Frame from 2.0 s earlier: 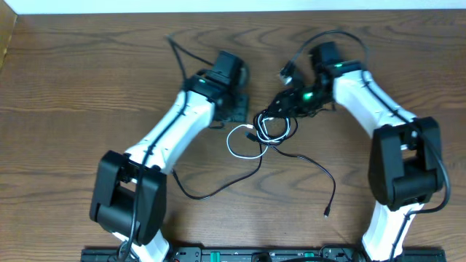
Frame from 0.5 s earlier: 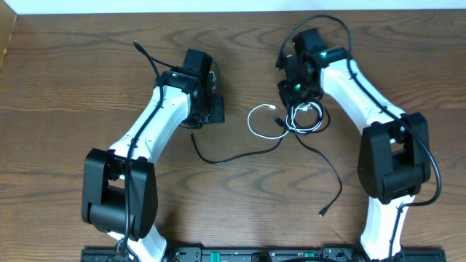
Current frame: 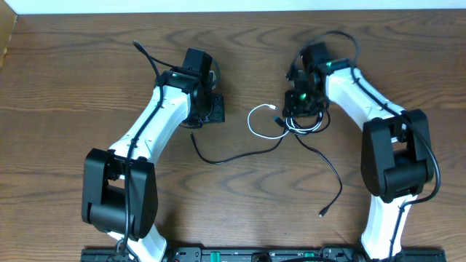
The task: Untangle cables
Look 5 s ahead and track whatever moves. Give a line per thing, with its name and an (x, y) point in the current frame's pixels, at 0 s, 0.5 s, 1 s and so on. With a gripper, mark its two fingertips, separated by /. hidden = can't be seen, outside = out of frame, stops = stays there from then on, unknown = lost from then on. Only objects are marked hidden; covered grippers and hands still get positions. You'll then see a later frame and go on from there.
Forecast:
white cable: (288, 122) (281, 119) (269, 111) (265, 104) (269, 99) (268, 103) (264, 114) (261, 123) (262, 123) stops
black cable: (273, 136) (264, 137) (251, 133) (246, 130) (251, 127) (252, 130) (250, 138) (248, 144) stops
black cable: (312, 141) (306, 136) (291, 127) (285, 121) (286, 117) (286, 121) (284, 130) (282, 138) stops
robot's left gripper: (207, 117)/(223, 116) (210, 118)/(224, 117) (228, 109)/(239, 108) (248, 98)/(259, 99) (260, 95)/(272, 99) (254, 106)/(266, 106) (232, 119)/(247, 118) (231, 121)/(247, 119) (242, 118)/(260, 117) (241, 122)/(259, 123) (238, 123)/(257, 124)
robot's right gripper: (284, 116)/(291, 116) (279, 115)/(279, 115) (270, 96)/(270, 96) (269, 91)/(269, 91) (270, 90)/(270, 90) (270, 92)/(270, 92) (259, 111)/(259, 111) (256, 117)/(265, 114) (285, 120)/(298, 119) (283, 122)/(298, 121) (278, 121)/(293, 118)

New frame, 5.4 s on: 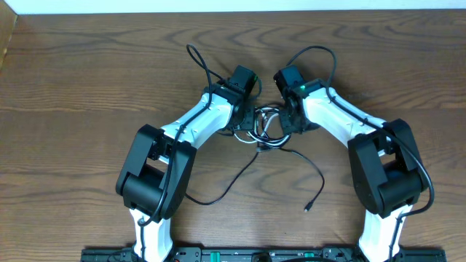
white cable: (265, 127) (270, 123) (258, 119) (246, 118) (242, 116) (241, 114) (240, 115) (239, 115) (234, 118) (226, 124) (224, 124)
black cable: (249, 147) (256, 134) (244, 127) (231, 124) (234, 119) (241, 115) (242, 113) (244, 111) (233, 113) (224, 116) (222, 116)
black cable: (283, 144) (283, 139) (271, 133) (260, 130) (252, 122) (246, 113) (247, 112) (248, 111) (238, 115) (229, 121) (227, 121)
robot's left gripper: (230, 122)/(249, 124) (219, 123)/(237, 125) (200, 122)/(218, 123) (185, 126)/(204, 123) (172, 130)/(192, 124) (166, 132)/(186, 125) (161, 135)/(181, 127) (150, 138)/(169, 128) (158, 134)/(176, 124) (167, 123)/(186, 114) (151, 113)/(172, 102)
robot's right gripper: (289, 129)/(307, 125) (302, 118)/(323, 112) (297, 114)/(319, 107) (291, 114)/(317, 106) (296, 108)/(327, 102) (301, 106)/(332, 101) (314, 102)/(346, 101) (321, 101)/(353, 103) (276, 108)/(303, 105) (257, 116)/(278, 110) (251, 106)/(271, 102)

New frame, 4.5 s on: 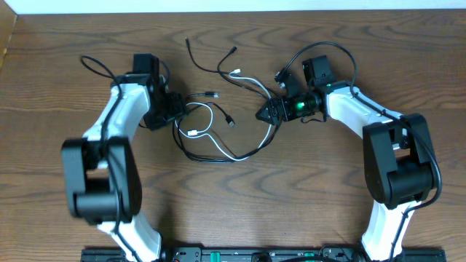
robot's left gripper: (167, 123)/(186, 114) (151, 113)/(172, 102) (141, 123)/(167, 108) (139, 127)/(168, 110) stops
robot's right gripper: (257, 116)/(278, 110) (251, 106)/(271, 102) (239, 121)/(262, 111) (248, 113)/(274, 99) (226, 123)/(244, 105) (213, 156)/(227, 133) (211, 162)/(224, 137) (208, 159)/(221, 133) (211, 155)/(225, 129) (208, 150)/(222, 123) (208, 150)/(222, 123)

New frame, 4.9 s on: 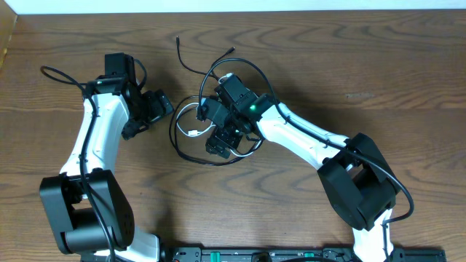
white cable: (224, 121) (224, 121) (224, 121) (223, 118) (222, 98) (211, 69) (200, 33) (258, 58) (277, 90) (283, 103) (285, 108)
black cable: (222, 122) (222, 122) (222, 122) (221, 122) (216, 120) (213, 121) (210, 119) stops
robot's right gripper: (208, 150)/(222, 123) (209, 151)/(225, 126) (213, 143)/(220, 133) (213, 136)/(213, 136) (194, 82)/(194, 82) (184, 33)/(184, 33) outside outside (305, 60)/(305, 60) (307, 72)/(307, 72) (309, 87)/(309, 87)

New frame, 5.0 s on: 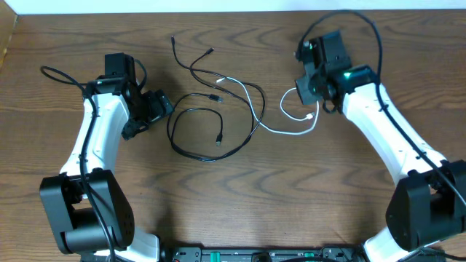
white cable: (285, 108) (298, 120) (298, 120) (296, 119) (294, 119) (292, 117) (287, 115) (282, 112) stops
black cable: (213, 111) (213, 111) (213, 111) (211, 111) (209, 111) (206, 111) (204, 112) stops
robot's right gripper: (309, 87)/(309, 87) (326, 114)/(336, 110) (312, 94)/(341, 82) (295, 81)/(308, 78) (275, 92)/(280, 92) (243, 93)/(249, 92) (229, 105)/(240, 100) (238, 109)/(252, 103) (239, 108)/(254, 102) (238, 108)/(255, 101) (242, 100)/(260, 93)

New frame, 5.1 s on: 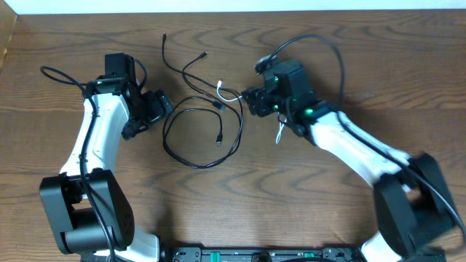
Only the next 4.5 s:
white cable: (279, 111) (272, 114) (272, 114) (268, 111) (265, 100) (276, 89) (306, 90) (374, 103) (398, 121) (399, 121)
robot's right gripper: (244, 92)/(265, 85) (272, 106)/(299, 104) (264, 115)/(287, 105) (260, 98)/(266, 92) (268, 92)/(268, 92) (267, 59)/(267, 59) (316, 58)/(316, 58) (399, 78)/(399, 78) (415, 86)/(415, 86) (413, 86)/(413, 86)

